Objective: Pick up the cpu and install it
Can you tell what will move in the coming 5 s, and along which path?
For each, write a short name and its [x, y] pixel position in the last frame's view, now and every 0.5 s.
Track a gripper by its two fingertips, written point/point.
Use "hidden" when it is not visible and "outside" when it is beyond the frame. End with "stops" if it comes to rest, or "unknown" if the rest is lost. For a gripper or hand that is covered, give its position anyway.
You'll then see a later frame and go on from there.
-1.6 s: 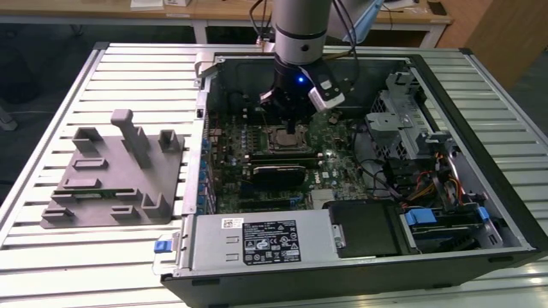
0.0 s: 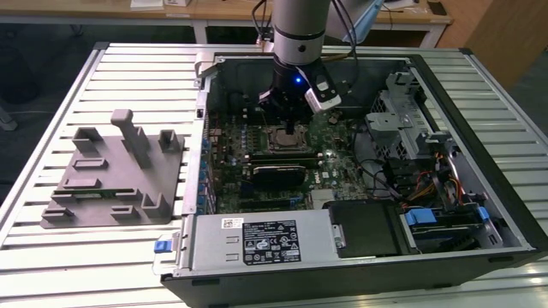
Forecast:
gripper: [289, 135]/[288, 135] [289, 134]/[288, 134] [289, 132]/[289, 132] [289, 130]/[289, 130] [290, 128]/[289, 128] [290, 127]/[289, 127] [290, 126]/[289, 126] [289, 126]/[289, 126] [288, 126]/[287, 126] [285, 127]/[285, 127] [281, 127]/[281, 127]

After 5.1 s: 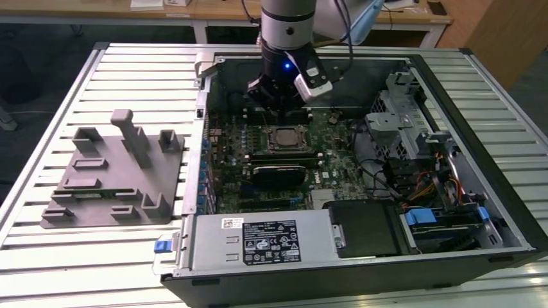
gripper: [281, 127]/[280, 127] [277, 127]/[276, 127] [272, 127]/[272, 127] [269, 127]/[268, 127] [266, 127]/[265, 127] [262, 127]/[262, 127] [259, 127]/[259, 127] [259, 127]/[258, 127] [258, 127]/[257, 127] [255, 127]/[254, 127] [252, 126]/[252, 126]

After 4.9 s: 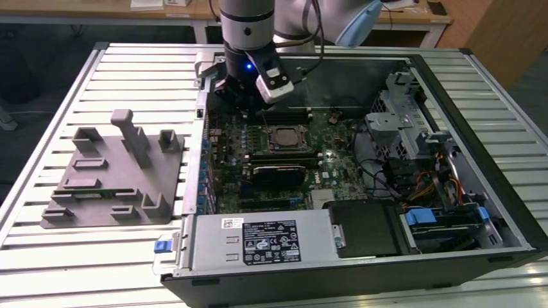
metal CPU socket lever: [265, 119] [265, 119] [265, 119] [265, 119] [265, 119] [265, 119] [266, 118] [267, 118] [269, 117] [279, 119] [282, 120]
gripper: [253, 126]/[252, 126] [252, 122]/[252, 122] [252, 121]/[252, 121] [252, 119]/[252, 119] [252, 114]/[252, 114] [253, 113]/[253, 113] [255, 112]/[255, 112] [260, 112]/[259, 112] [265, 112]/[265, 112] [270, 112]/[270, 112] [276, 112]/[275, 112]

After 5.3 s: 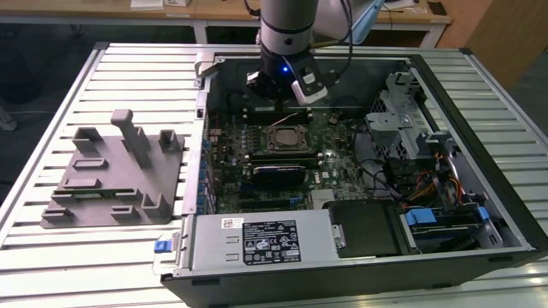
gripper: [278, 112]/[278, 112] [279, 112]/[278, 112] [279, 112]/[278, 112] [279, 113]/[279, 113] [281, 114]/[281, 114] [283, 115]/[283, 115] [285, 116]/[285, 116] stops

